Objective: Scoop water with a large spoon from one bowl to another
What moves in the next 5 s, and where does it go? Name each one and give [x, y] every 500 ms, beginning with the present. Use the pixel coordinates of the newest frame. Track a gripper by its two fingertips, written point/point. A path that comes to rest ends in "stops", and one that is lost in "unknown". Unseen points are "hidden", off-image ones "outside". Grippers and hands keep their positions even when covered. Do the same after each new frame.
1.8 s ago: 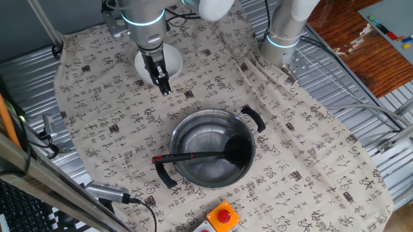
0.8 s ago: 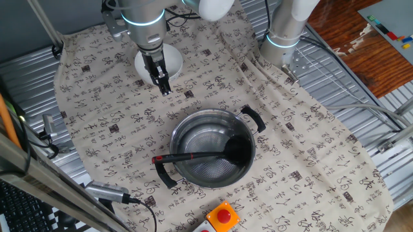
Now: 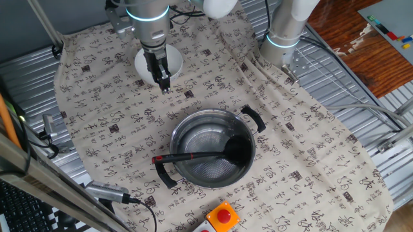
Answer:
robot gripper: [164, 93]/[168, 92] [161, 88]/[170, 82] [162, 90]/[171, 84] [163, 93]/[172, 87] [166, 97]/[174, 92] [167, 100]/[176, 94] [168, 101]/[177, 95] [169, 101]/[178, 95] [173, 115]/[182, 109] [176, 123]/[184, 117] [176, 129]/[183, 123]

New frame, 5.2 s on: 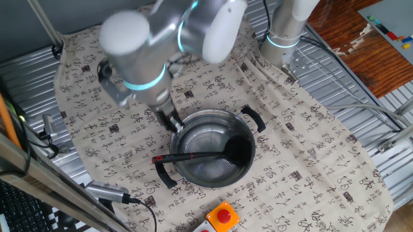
robot gripper: [176, 133]/[183, 127] [182, 154]/[186, 145] [182, 150]/[190, 142] [183, 148]/[191, 140] [181, 155]/[187, 146] [180, 161]/[183, 151] stops

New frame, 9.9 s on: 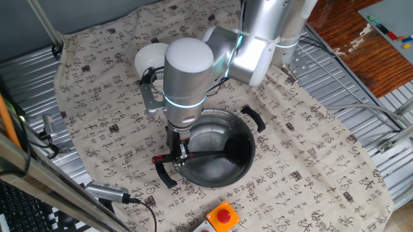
black ladle with red-tipped handle: [205, 151] [205, 151] [202, 150] [199, 151] [197, 151] [197, 152] [196, 154] [196, 156] [198, 156] stops

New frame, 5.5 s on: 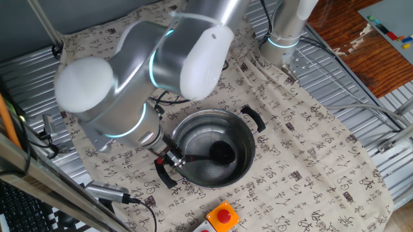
black ladle with red-tipped handle: [199, 156] [203, 153] [204, 151] [205, 150] [205, 150] [205, 150] [206, 147] stops
robot gripper: [180, 166]/[183, 160] [184, 163]/[186, 158] [187, 161]/[189, 155] [189, 160]/[192, 154] [190, 160]/[193, 154] [190, 159]/[193, 153] [192, 155]/[195, 149] [194, 152]/[197, 147] [193, 151]/[196, 146] [195, 148]/[197, 144] [195, 148]/[198, 143]

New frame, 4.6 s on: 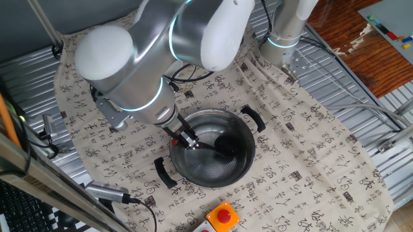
black ladle with red-tipped handle: [208, 146] [207, 147] [206, 148] [206, 147] [207, 146] [208, 146] [209, 144] [211, 140] [213, 136] [214, 133] [214, 131]
robot gripper: [195, 148]/[197, 143] [195, 148]/[198, 143] [196, 147]/[199, 142] [197, 147]/[200, 141] [198, 146]/[201, 140] [199, 145]/[202, 140] [199, 143]/[202, 138] [199, 137]/[202, 132] [199, 134]/[201, 129] stops

